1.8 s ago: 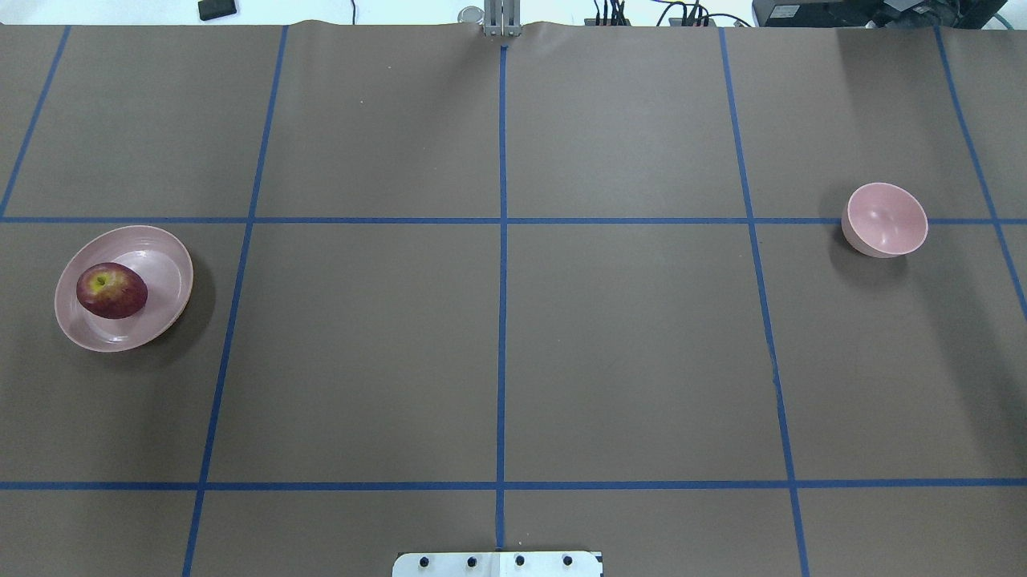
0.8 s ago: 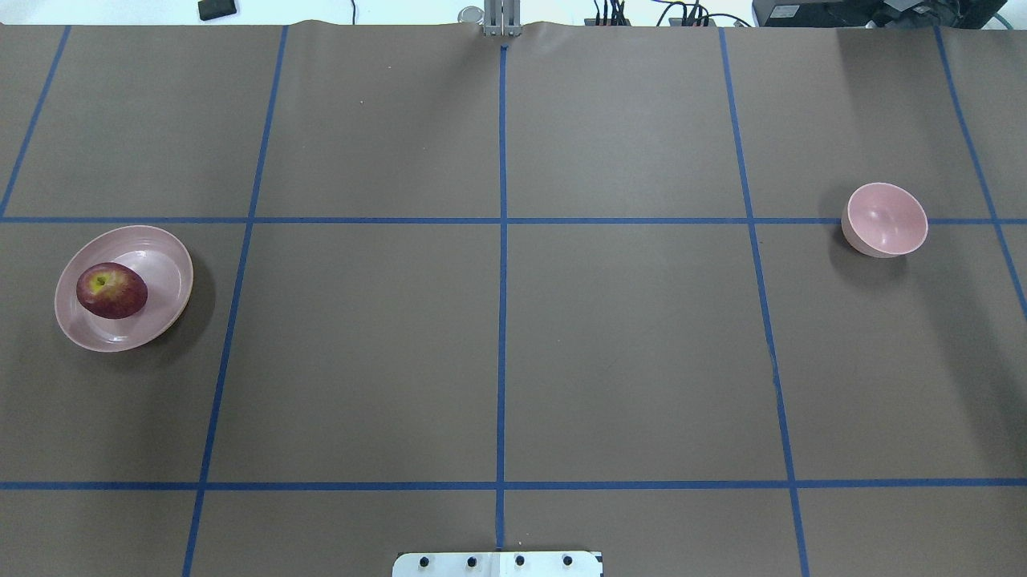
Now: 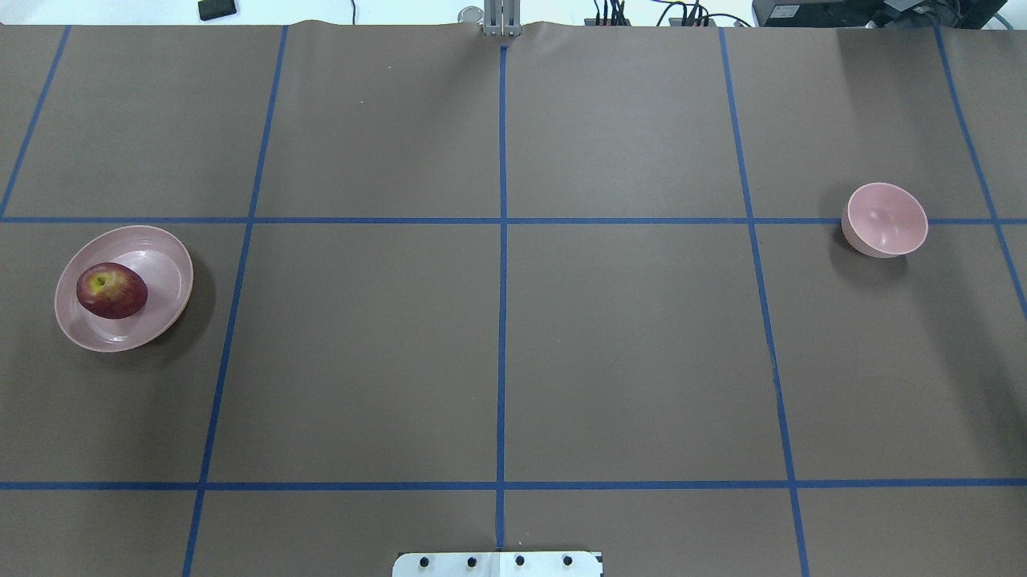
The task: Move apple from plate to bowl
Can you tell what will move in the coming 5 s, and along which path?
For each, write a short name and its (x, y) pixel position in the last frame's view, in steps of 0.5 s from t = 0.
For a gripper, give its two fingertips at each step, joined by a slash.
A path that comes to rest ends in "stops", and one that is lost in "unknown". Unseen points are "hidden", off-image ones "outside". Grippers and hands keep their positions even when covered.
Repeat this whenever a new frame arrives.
small pink bowl: (884, 220) (884, 220) (884, 220) (884, 220) (884, 220) (884, 220) (857, 201) (828, 180) (799, 160) (701, 156) (617, 159)
robot's left gripper: outside outside outside outside outside outside outside outside outside outside (1, 208)/(67, 201)
robot's right gripper: outside outside (1005, 194)/outside (945, 206)/(993, 195) (906, 215)/(954, 210) (893, 230)/(941, 227) (900, 236)/(923, 234) (889, 213)/(892, 213) (832, 173)/(834, 174) (719, 169)/(722, 170) (644, 175)/(647, 176)

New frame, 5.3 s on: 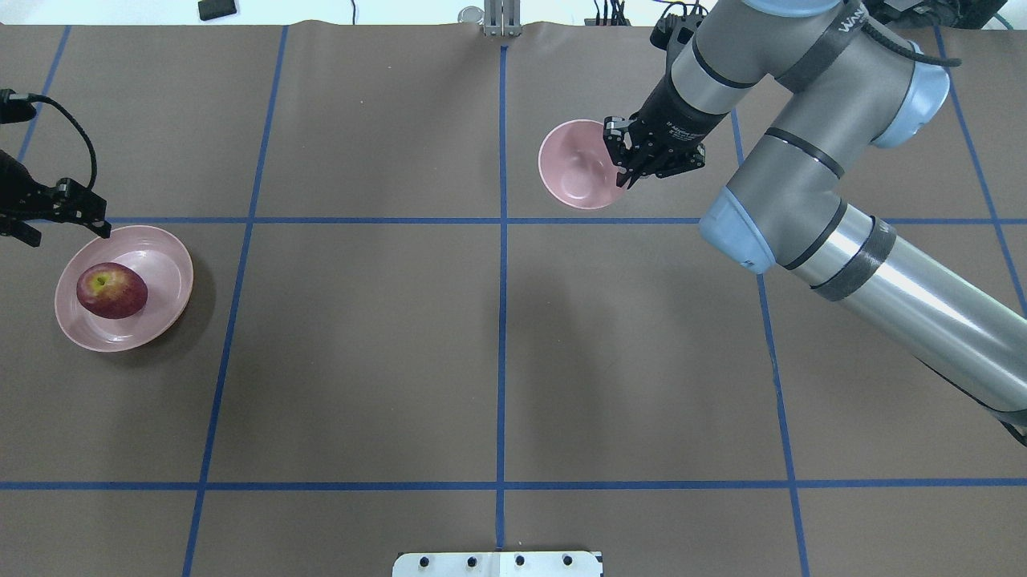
red apple: (111, 290) (111, 290) (111, 290) (110, 291) (111, 292) (115, 292) (121, 282) (125, 278) (166, 262) (223, 239) (369, 215)
small pink bowl: (583, 163) (568, 166) (559, 173) (550, 191) (542, 216) (532, 237) (517, 235) (505, 230) stops
robot's left gripper: (39, 239)/(104, 232) (65, 270)/(130, 267) (69, 282)/(134, 279) (77, 284)/(138, 282) (88, 289)/(144, 287) (93, 290)/(146, 287) (98, 280)/(155, 275) (104, 276)/(161, 270) (114, 269)/(171, 263) (194, 241)/(252, 230) (342, 225)/(399, 207)
robot's right gripper: (622, 181)/(624, 182) (606, 185)/(608, 186) (598, 190)/(601, 191) (588, 202)/(591, 203) (580, 235)/(582, 235) (571, 248)/(573, 249) (556, 245)/(559, 246) (543, 235)/(546, 235) (526, 231)/(549, 234) (522, 200)/(579, 210) (610, 169)/(667, 181)

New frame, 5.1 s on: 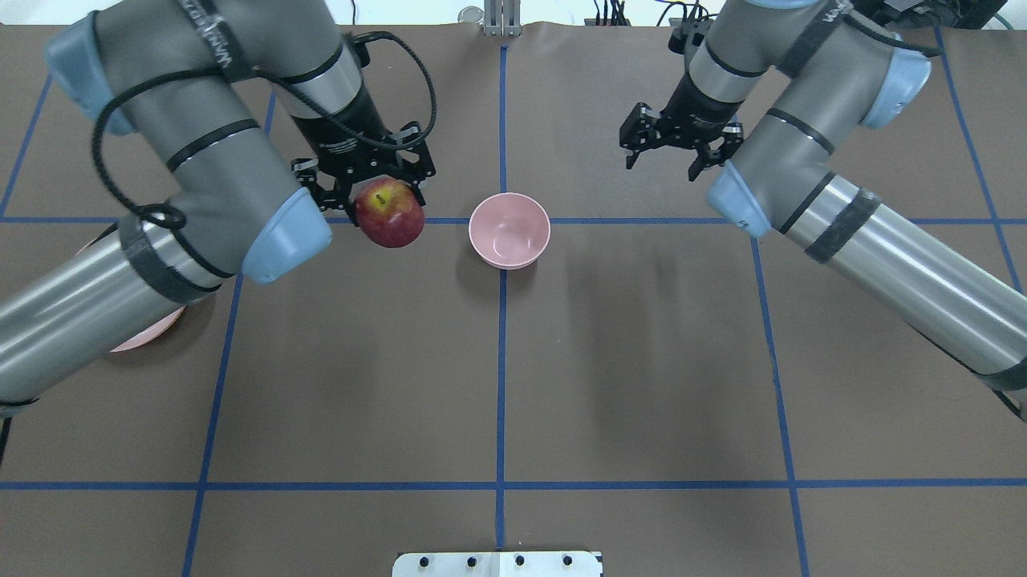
red apple: (387, 212) (440, 218) (494, 224) (510, 226) (514, 226) (510, 229) stops
robot's left gripper: (358, 220)/(414, 203) (450, 214)/(503, 196) (477, 230)/(525, 214) (486, 231)/(532, 216) (483, 229)/(534, 213) (474, 220)/(530, 202) (343, 187)/(407, 178) (116, 154)/(187, 157) outside outside outside
robot's right gripper: (627, 167)/(684, 177) (743, 149)/(800, 153) (813, 144)/(869, 142) (835, 143)/(890, 140) (844, 140)/(900, 137) (863, 134)/(921, 131) (958, 157)/(1016, 150) outside outside outside outside

